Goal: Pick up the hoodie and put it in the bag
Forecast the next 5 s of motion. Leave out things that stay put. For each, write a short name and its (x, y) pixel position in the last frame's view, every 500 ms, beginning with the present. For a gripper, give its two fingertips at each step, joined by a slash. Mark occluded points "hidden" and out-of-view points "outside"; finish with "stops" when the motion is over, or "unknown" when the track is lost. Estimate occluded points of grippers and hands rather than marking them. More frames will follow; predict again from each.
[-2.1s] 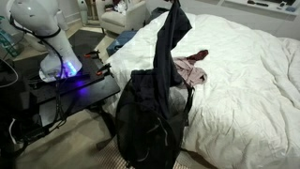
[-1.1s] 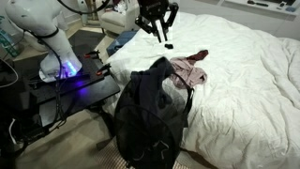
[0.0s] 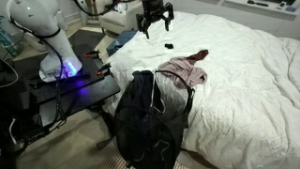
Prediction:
gripper: (149, 38)/(167, 31) (132, 49)/(146, 44) (119, 66)/(132, 63) (120, 79)/(133, 76) (123, 80)/(135, 76) (121, 75)/(132, 70) (127, 78)/(136, 73) (129, 78)/(138, 72) (129, 79)/(138, 72) (134, 77)/(143, 69) (133, 78)/(141, 71)

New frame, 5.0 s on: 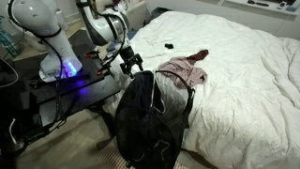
dark navy hoodie: (145, 115) (145, 115) (147, 115) (146, 114) (149, 109) (152, 102) (153, 97) (153, 102) (148, 136) stops
gripper: (133, 78)/(141, 71) (136, 77)/(143, 72) (141, 76)/(142, 74) (141, 72)/(141, 72) (150, 64)/(150, 64) (158, 55)/(159, 55) (166, 36)/(168, 35) (164, 38)/(170, 35) (159, 36)/(176, 23) (154, 35)/(171, 24) (141, 36)/(157, 29)

